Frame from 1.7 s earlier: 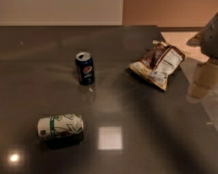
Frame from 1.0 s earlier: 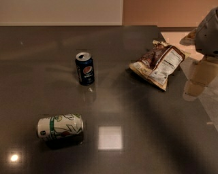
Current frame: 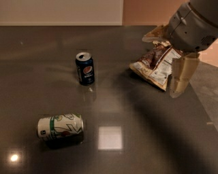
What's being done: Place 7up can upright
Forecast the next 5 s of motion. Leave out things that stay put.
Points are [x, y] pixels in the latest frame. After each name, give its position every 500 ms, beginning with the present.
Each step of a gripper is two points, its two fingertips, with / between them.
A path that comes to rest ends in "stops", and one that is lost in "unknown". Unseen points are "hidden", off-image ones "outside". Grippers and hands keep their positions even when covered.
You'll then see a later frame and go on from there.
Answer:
robot gripper: [143, 39]/[174, 96] [120, 49]/[162, 99] [101, 58]/[152, 100] [89, 68]/[148, 96] [83, 74]/[145, 93] [78, 80]/[140, 90] [69, 86]/[132, 84] [56, 99]/[114, 81] [48, 115]/[100, 86] [46, 130]/[90, 92] [51, 141]/[85, 97]

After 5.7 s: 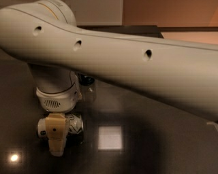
white 7up can: [60, 127] [60, 127] [59, 126] [56, 125] [54, 117] [52, 104] [53, 93] [65, 86] [75, 80] [77, 76] [76, 76]
robot gripper: [57, 155]/[78, 104] [61, 153]/[76, 110] [62, 148]/[74, 114] [62, 142]/[72, 116] [60, 132]/[71, 109] [52, 121]/[71, 103] [47, 110]/[74, 97] [50, 99]/[82, 94] [55, 90]/[89, 93] [55, 81]/[90, 91] [53, 77]/[89, 90]

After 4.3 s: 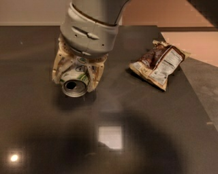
white 7up can: [77, 76] [77, 76] [82, 80] [92, 85] [101, 91] [108, 93] [108, 91] [109, 86] [108, 82] [107, 81] [106, 80]
robot gripper: [56, 83]/[91, 91] [54, 78]/[89, 91] [61, 78]/[93, 95] [71, 79]/[99, 103] [82, 80]/[106, 110] [91, 82]/[112, 113] [92, 80]/[110, 110] [95, 74]/[108, 105] [95, 69]/[105, 100] [96, 65]/[100, 96] [99, 62]/[95, 91]

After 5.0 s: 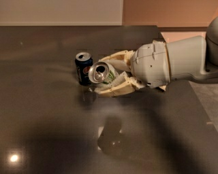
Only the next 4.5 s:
white 7up can: [106, 80] [106, 79] [105, 83] [104, 88] [104, 93] [103, 97] [102, 99] [101, 100] [102, 102] [106, 103]
robot gripper: [99, 62]/[95, 91] [102, 61]/[92, 88] [103, 64]/[91, 89] [104, 70]/[91, 92] [106, 76]/[90, 95] [107, 79]/[91, 97] [107, 81]/[90, 99] [106, 83]/[89, 101] [107, 85]/[90, 102] [116, 80]/[85, 121]

